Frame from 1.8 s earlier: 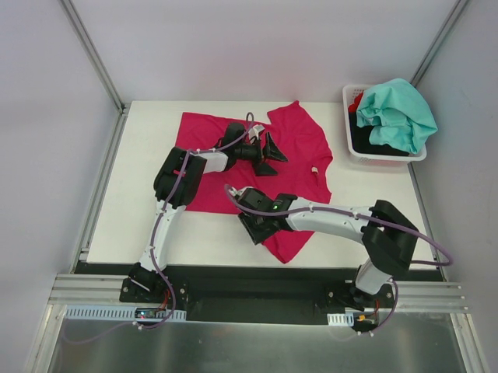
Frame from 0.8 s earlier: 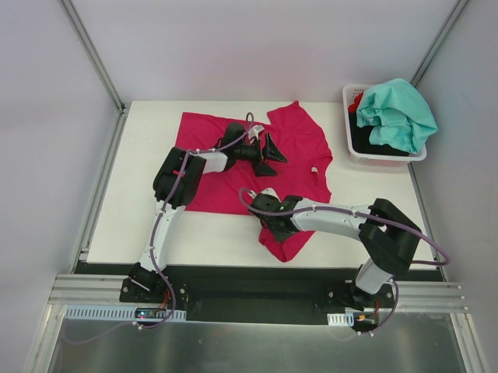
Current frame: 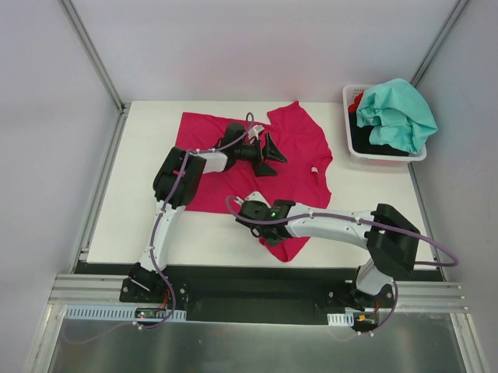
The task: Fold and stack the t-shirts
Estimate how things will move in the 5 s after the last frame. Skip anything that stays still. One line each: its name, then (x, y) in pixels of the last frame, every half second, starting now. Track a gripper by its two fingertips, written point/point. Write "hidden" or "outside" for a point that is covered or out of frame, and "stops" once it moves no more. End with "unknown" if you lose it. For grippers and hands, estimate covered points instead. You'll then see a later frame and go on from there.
robot's left gripper: (278, 173)/(287, 160) (278, 173)/(287, 160) (278, 173)/(287, 160) (278, 173)/(287, 160) (278, 174)/(287, 160) (278, 174)/(287, 161) (275, 176)/(285, 163) (261, 182)/(275, 172) (272, 174)/(281, 163) (281, 167)/(283, 152) (247, 136)/(257, 125)
robot's right gripper: (276, 238)/(280, 234) (282, 242)/(286, 239) (284, 246)/(288, 242) (282, 250)/(282, 250) (284, 267)/(284, 267) (280, 267)/(285, 259) (285, 233)/(293, 227) (291, 226)/(298, 223) (291, 226)/(298, 223) (298, 223)/(307, 219) (293, 172)/(303, 171)

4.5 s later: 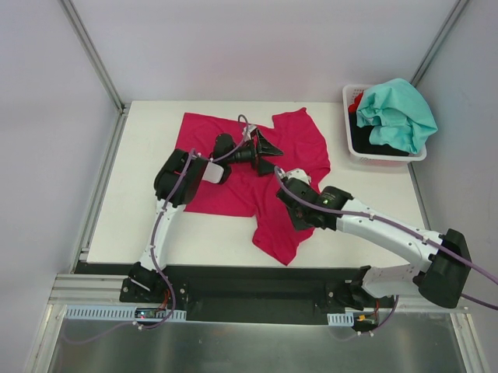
robot's left gripper: (280, 167)/(282, 151) (245, 135)/(256, 124) (197, 147)/(219, 140) (188, 147)/(210, 138) (186, 136)/(208, 127) (184, 132)/(207, 123) stops
robot's right gripper: (298, 222)/(307, 218) (294, 168)/(303, 167) (300, 159)/(309, 160) (308, 157)/(317, 158) (301, 145)/(316, 147) (309, 143)/(328, 147) (307, 142)/(326, 146) (277, 128)/(295, 124) (280, 147)/(298, 147) (288, 146)/(307, 146) (287, 149)/(306, 149)

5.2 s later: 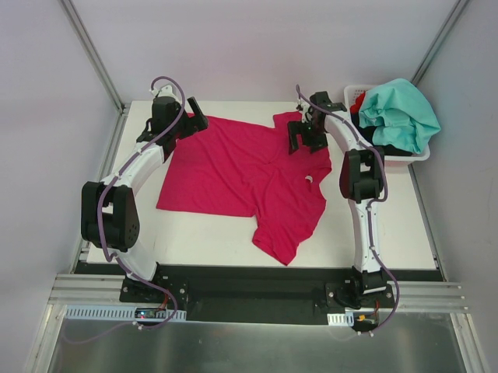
robot's left gripper: (185, 128)/(207, 120) (185, 128)/(208, 120) (185, 129)/(208, 120) (196, 139)/(218, 132) (218, 146)/(237, 139) (266, 140)/(274, 129) (249, 163)/(258, 148) (211, 149)/(231, 140) (194, 153)/(218, 147) (188, 153)/(214, 148) (187, 150)/(212, 146)
robot's right gripper: (291, 154)/(311, 152) (305, 152)/(326, 152) (310, 145)/(331, 148) (290, 154)/(312, 153) (288, 164)/(310, 167) (298, 184)/(320, 185) (290, 216)/(314, 215) (278, 244)/(302, 238) (266, 255)/(289, 247) (259, 265)/(281, 255) (259, 275)/(281, 262)

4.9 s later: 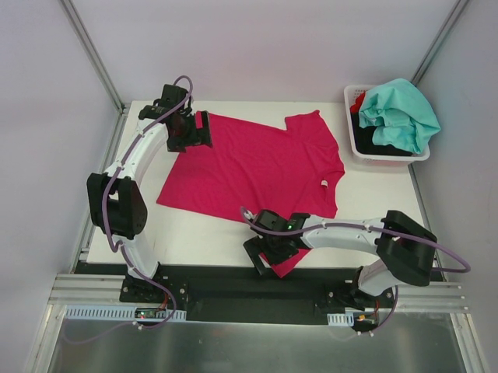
robot's left gripper: (187, 150)/(212, 146) (186, 150)/(212, 146) (199, 151)/(224, 149) (223, 158)/(244, 156) (226, 155)/(246, 151) (222, 145)/(242, 142) (212, 141)/(235, 137) (186, 167)/(212, 165) (169, 186)/(195, 180) (174, 196)/(198, 186) (175, 203)/(199, 193)
robot's right gripper: (258, 274)/(280, 261) (262, 271)/(285, 256) (265, 238)/(292, 228) (283, 200)/(310, 202) (289, 176)/(311, 183) (289, 155)/(309, 160) (296, 146)/(316, 152) (298, 165)/(322, 168) (297, 185)/(322, 187) (301, 190)/(325, 191) (303, 198)/(326, 199)

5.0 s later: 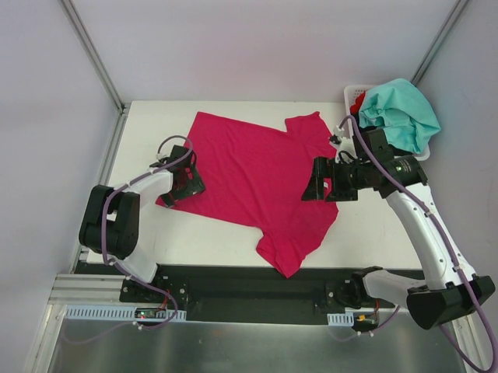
robot's left gripper: (176, 203)/(199, 193) (171, 213)/(195, 201) (174, 214)/(198, 202) (179, 193)/(205, 183) (184, 192)/(210, 183) (193, 193)/(216, 184) (195, 188)/(218, 180) (193, 194)/(216, 185) (191, 198)/(214, 189) (189, 204)/(213, 195) (189, 205)/(213, 196)
robot's right gripper: (303, 198)/(326, 199) (303, 202)/(326, 203) (304, 213)/(326, 214) (300, 221)/(323, 224) (302, 203)/(327, 203) (301, 190)/(325, 189) (307, 165)/(331, 165) (312, 161)/(335, 163) (306, 154)/(328, 157) (307, 147)/(327, 151) (304, 150)/(325, 153)

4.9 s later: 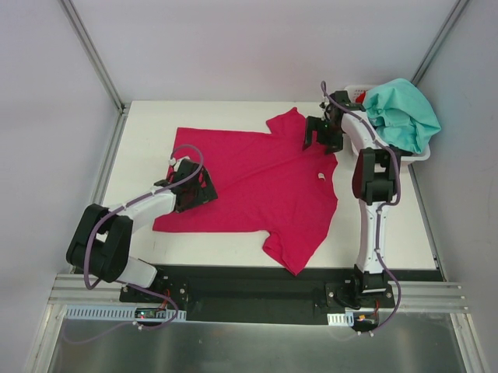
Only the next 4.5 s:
robot's left gripper: (189, 206)/(213, 197) (193, 188)/(218, 180) (181, 189)/(204, 177) (179, 199)/(202, 187) (178, 201)/(202, 189) (178, 201)/(202, 189) (178, 202)/(201, 190) (178, 202)/(201, 190) (178, 204)/(202, 192) (178, 205)/(202, 194)
robot's right gripper: (304, 149)/(325, 153) (285, 169)/(308, 166) (299, 231)/(324, 222) (294, 267)/(315, 253) (285, 279)/(302, 265) (285, 276)/(299, 264) (287, 272)/(299, 262) (293, 271)/(305, 262) (295, 268)/(297, 267) (295, 267)/(295, 267)

